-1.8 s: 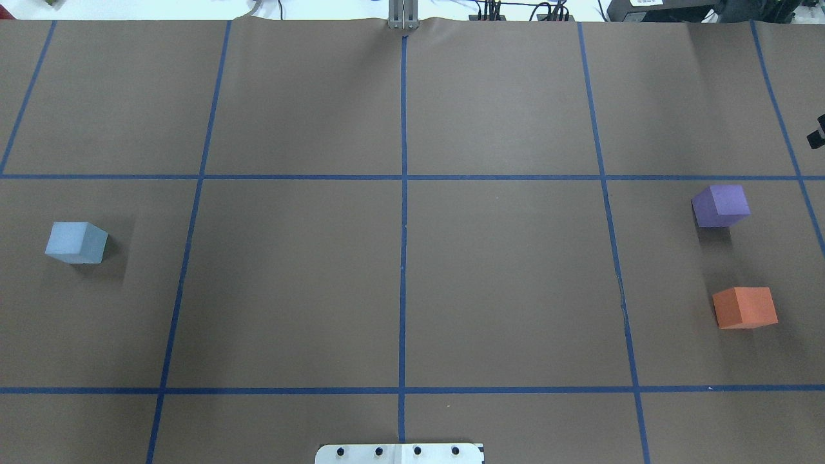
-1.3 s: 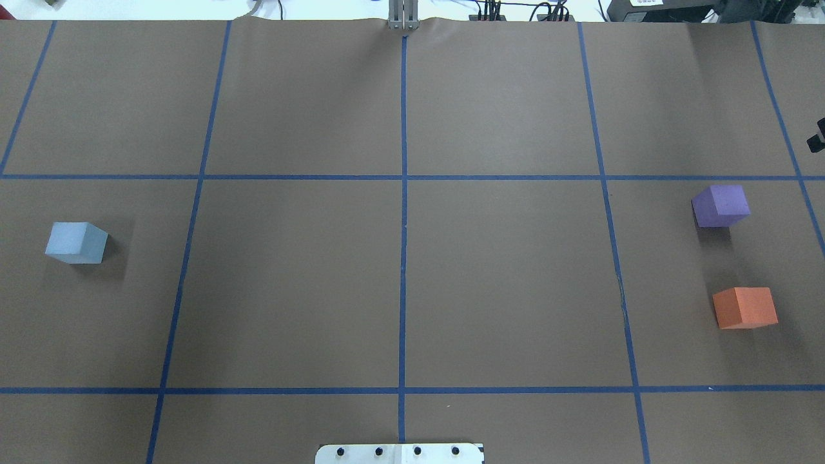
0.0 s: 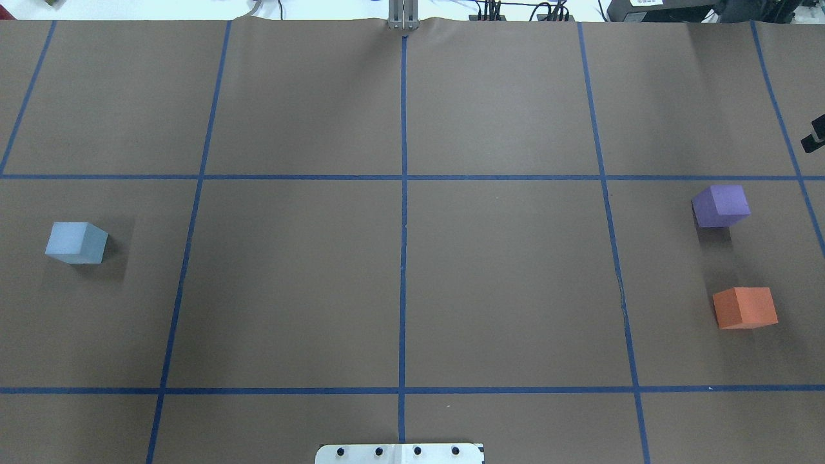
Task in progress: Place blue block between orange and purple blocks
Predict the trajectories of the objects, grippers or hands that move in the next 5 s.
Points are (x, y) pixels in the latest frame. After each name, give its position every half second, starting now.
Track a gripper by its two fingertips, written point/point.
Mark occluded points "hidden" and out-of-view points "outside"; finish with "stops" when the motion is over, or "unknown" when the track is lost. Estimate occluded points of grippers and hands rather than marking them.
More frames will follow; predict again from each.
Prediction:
light blue block: (76, 242) (76, 242) (76, 242) (76, 242) (76, 242) (76, 242) (76, 242) (131, 236) (195, 230) (323, 234) (443, 238)
robot's left gripper: outside outside outside/(21, 220) (18, 216)/(71, 222) (39, 222)/(89, 225) (46, 230)/(95, 232) (54, 242)/(103, 245) (63, 248)/(103, 250) (130, 226)/(161, 225) (309, 243)/(341, 238) (442, 240)/(474, 236)
robot's right gripper: (807, 147)/outside (806, 148)/outside (805, 150)/outside (801, 153)/outside (798, 154)/outside (796, 156)/outside (792, 159)/outside (788, 161)/outside (784, 162)/outside (765, 169)/(813, 162) (750, 172)/(795, 163)

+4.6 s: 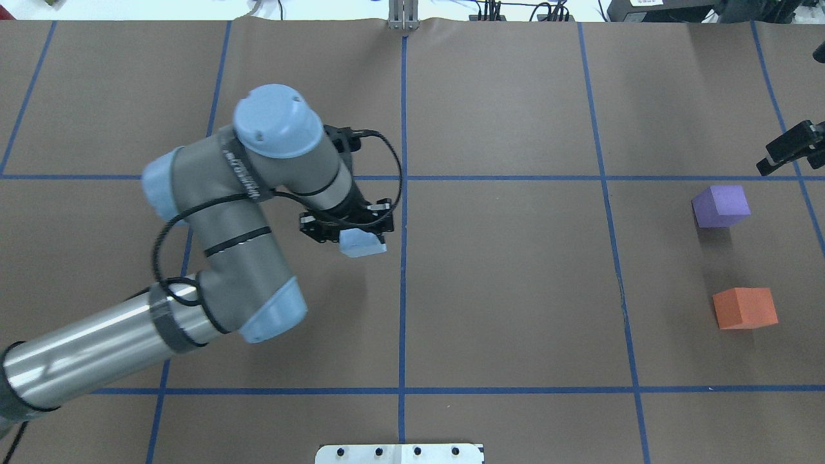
light blue block: (362, 237) (467, 238) (485, 245) (490, 251) (489, 251) (489, 251) (489, 251) (489, 251) (489, 251) (489, 251) (556, 234)
robot's left gripper: (347, 243)/(379, 239) (456, 243)/(488, 241) (474, 259)/(505, 258) (468, 248)/(517, 247) (411, 197)/(464, 189) (286, 178)/(340, 170) (265, 177)/(319, 169) stops
robot's right gripper: (762, 170)/(809, 163) (749, 172)/(793, 162) (742, 172)/(785, 162) (731, 174)/(773, 164) (659, 187)/(704, 184) (520, 231)/(566, 237) (466, 263)/(512, 271) (470, 257)/(516, 263) (466, 253)/(512, 254) (468, 255)/(509, 250) (501, 227)/(532, 226)

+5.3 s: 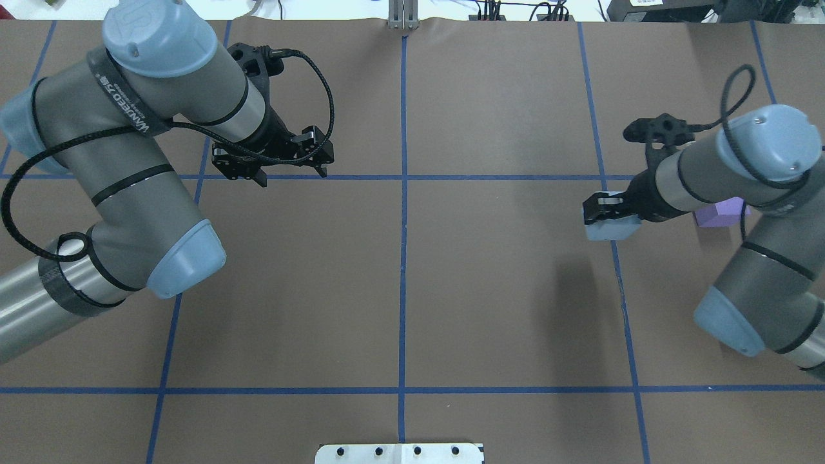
light blue block: (611, 219) (726, 232) (745, 240) (736, 244) (731, 255) stops
robot's left gripper: (268, 181)/(323, 173) (269, 181)/(323, 173) (269, 181)/(324, 172) (272, 182)/(327, 171) (273, 182)/(328, 171) (273, 182)/(328, 171) (274, 182)/(328, 171) (274, 181)/(329, 171) (274, 181)/(328, 171) (271, 181)/(326, 170) (179, 165)/(234, 166)
robot's right gripper: (590, 219)/(621, 219) (710, 229)/(742, 230) (720, 238)/(751, 240) (713, 243)/(743, 245) (709, 255)/(739, 256) (708, 253)/(739, 254) (707, 250)/(738, 250) (702, 255)/(739, 254) (711, 253)/(756, 251) (781, 213)/outside outside

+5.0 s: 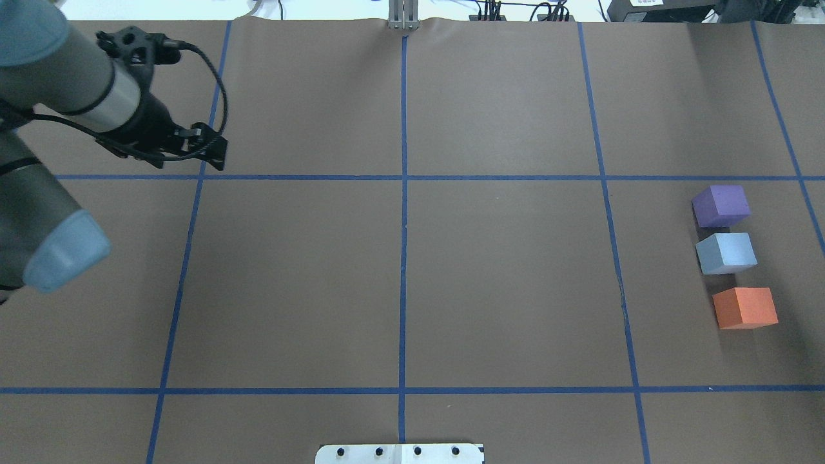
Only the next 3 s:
robot's left gripper: (166, 162)/(221, 164) outside outside outside outside outside outside
robot's right gripper: outside outside outside (804, 136)/outside stops

